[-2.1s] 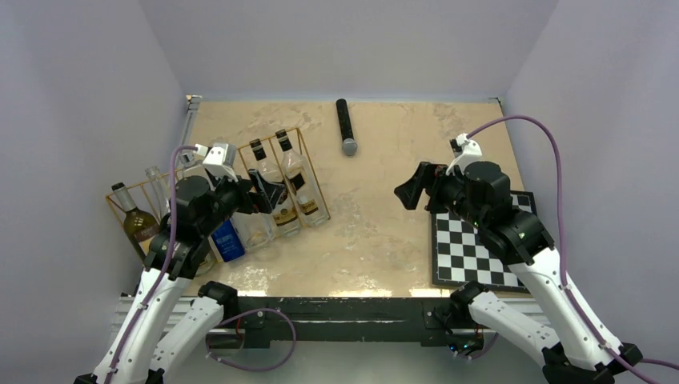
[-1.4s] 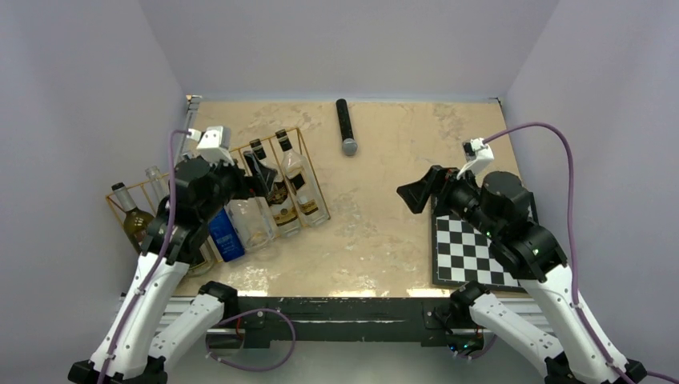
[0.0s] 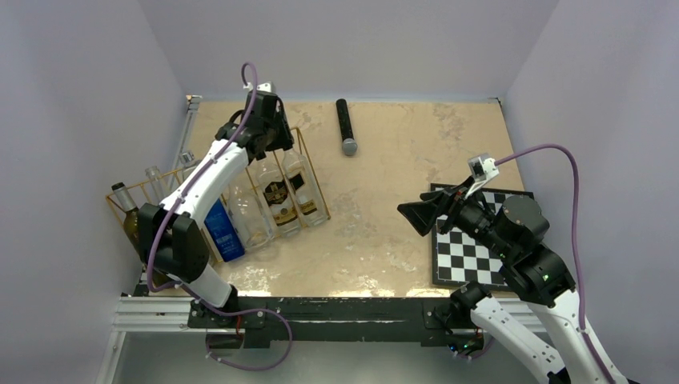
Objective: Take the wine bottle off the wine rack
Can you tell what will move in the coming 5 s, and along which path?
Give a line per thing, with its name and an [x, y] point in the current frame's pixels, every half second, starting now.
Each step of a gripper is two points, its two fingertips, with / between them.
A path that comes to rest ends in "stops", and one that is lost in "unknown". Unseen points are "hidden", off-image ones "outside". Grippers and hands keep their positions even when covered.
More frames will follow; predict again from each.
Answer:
clear bottle with small gold label: [300, 181] [303, 183] [339, 184] [372, 181] [390, 176] [393, 176] [393, 176] [393, 176] [393, 176] [415, 171] [451, 145]
robot's left gripper: [282, 142]/[291, 139] [290, 141]/[300, 142] [333, 147]/[342, 152] [388, 141]/[396, 147] [387, 127]/[408, 143] [314, 105]/[346, 116] [241, 154]/[271, 151] [245, 163]/[267, 159] [252, 160]/[269, 157] [258, 157]/[268, 156] [261, 158]/[271, 157]
robot's right gripper: [399, 204]/[420, 194] [399, 205]/[421, 193] [403, 201]/[427, 191] [418, 202]/[444, 193] [414, 199]/[443, 192] [405, 193]/[434, 187] [400, 189]/[428, 183] [383, 165]/[410, 157] [388, 151]/[403, 146] [415, 136]/[425, 134] [460, 104]/[471, 105]

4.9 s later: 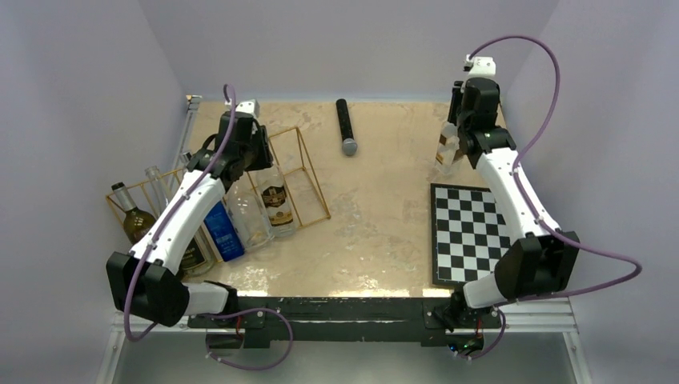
clear bottle with black and gold label: [273, 194] [273, 194] [273, 193] [274, 194] [306, 199] [345, 210] [358, 214] [361, 217] stops
robot's left gripper: [260, 159]/[271, 157] [262, 159]/[272, 158] [263, 160]/[273, 160] [263, 161]/[274, 161] [288, 165]/[299, 168] [341, 177]/[349, 184] [356, 183]/[363, 190] [360, 187]/[367, 194] [355, 169]/[376, 190] [320, 128]/[353, 145] [239, 154]/[277, 156]
robot's right gripper: [458, 105]/[468, 106] [464, 109]/[474, 110] [464, 92]/[492, 98] [465, 84]/[504, 92] [426, 151]/[460, 147] [427, 162]/[461, 156] [427, 164]/[461, 158] [428, 166]/[462, 160] [423, 172]/[455, 162] [389, 188]/[411, 172] [367, 198]/[388, 182]

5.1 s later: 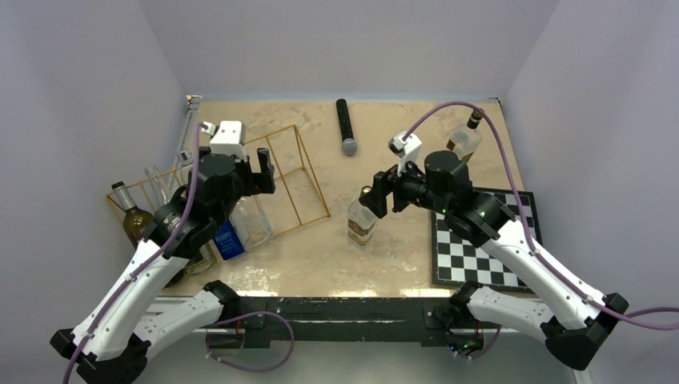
clear bottle with black and gold label: [362, 219] [375, 203] [401, 126] [418, 118] stops
clear unlabelled bottle: [245, 209] [245, 209] [245, 209] [245, 209] [245, 209] [245, 209] [245, 209] [245, 209] [246, 209] [249, 213] [263, 219]
robot's left gripper: [234, 165]/[271, 166] [221, 182]/[258, 183] [214, 182]/[252, 181] [218, 181]/[255, 180] [220, 178]/[256, 177] [217, 167]/[248, 162] [217, 170]/[244, 164] [220, 173]/[241, 168] [226, 173]/[236, 170] [235, 177]/[247, 176] [251, 187]/[262, 189]
robot's right gripper: [360, 199]/[380, 184] [369, 178]/[376, 174] [406, 87]/[415, 86] [423, 81]/[432, 82] [422, 81]/[435, 81] [432, 61]/[458, 62] [390, 143]/[412, 135] [388, 145]/[411, 136] [385, 147]/[414, 136] [390, 150]/[419, 139] [389, 151]/[418, 141]

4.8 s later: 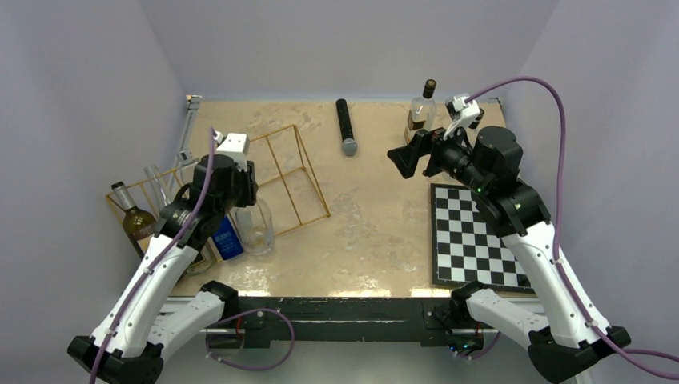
clear unlabelled bottle: [253, 219] [287, 219] [314, 219] [345, 215] [357, 210] [358, 211] [359, 212] [365, 207] [373, 185] [380, 119] [382, 121]
robot's left gripper: [245, 184]/[256, 185] [273, 189]/[282, 193] [308, 194]/[316, 201] [352, 179]/[359, 187] [358, 179]/[367, 189] [338, 146]/[364, 171] [251, 169]/[284, 191] [228, 188]/[264, 201] [221, 188]/[258, 199] [217, 188]/[255, 198] [215, 188]/[253, 196]
robot's right gripper: [390, 152]/[418, 141] [389, 150]/[417, 140] [394, 153]/[424, 143] [416, 160]/[450, 153] [415, 161]/[449, 154] [405, 171]/[434, 162] [355, 189]/[382, 177] [352, 193]/[366, 187] [371, 157]/[381, 153] [376, 92]/[385, 90] [380, 93]/[389, 91]

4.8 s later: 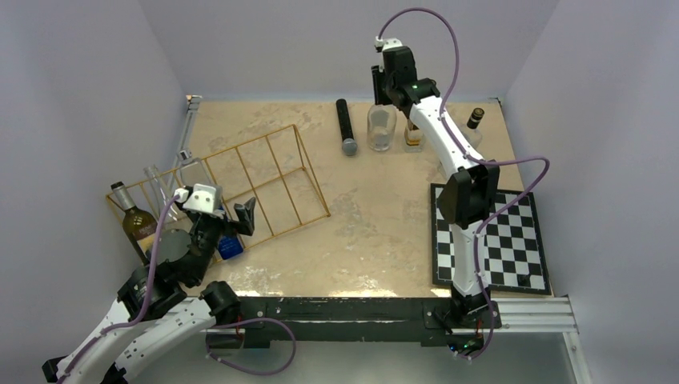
blue square bottle: [212, 211] [212, 211] [212, 211] [212, 211] [212, 211] [212, 211] [212, 209] [211, 207] [212, 202] [219, 204] [231, 209]
robot's left gripper: [216, 188]/[254, 197] [216, 188]/[254, 196] [222, 187]/[260, 193] [189, 178]/[225, 169] [182, 182]/[214, 167] [181, 180]/[211, 166] [184, 181]/[208, 170] [188, 180]/[212, 171] [191, 183]/[216, 177] [198, 187]/[224, 183] [211, 183]/[237, 184]
robot's right gripper: [379, 94]/[388, 92] [379, 96]/[388, 94] [375, 76]/[402, 71] [384, 125]/[412, 116] [371, 151]/[398, 137] [374, 151]/[403, 136] stops

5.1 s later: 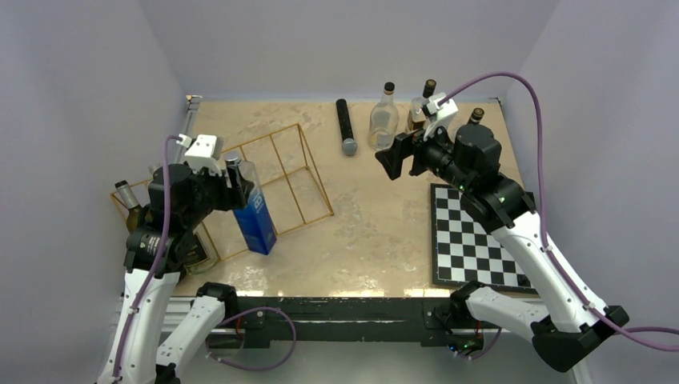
blue square bottle: [250, 208] [296, 212] [332, 229] [350, 237] [357, 239] [356, 237] [352, 237] [349, 237] [348, 237] [352, 229] [363, 206]
robot's left gripper: [228, 179]/[251, 182] [275, 183]/[292, 195] [324, 199]/[335, 216] [348, 209]/[357, 227] [352, 211]/[360, 232] [353, 209]/[360, 232] [348, 200]/[361, 233] [327, 194]/[343, 228] [305, 192]/[325, 226] [266, 188]/[294, 216] [247, 184]/[280, 206]
robot's right gripper: [378, 153]/[407, 138] [387, 153]/[418, 138] [397, 163]/[429, 148] [398, 170]/[430, 155] [399, 172]/[430, 156] [398, 172]/[429, 156] [391, 182]/[419, 167] [361, 208]/[382, 188] [350, 219]/[368, 194] [342, 232]/[355, 202] [346, 214]/[356, 195]

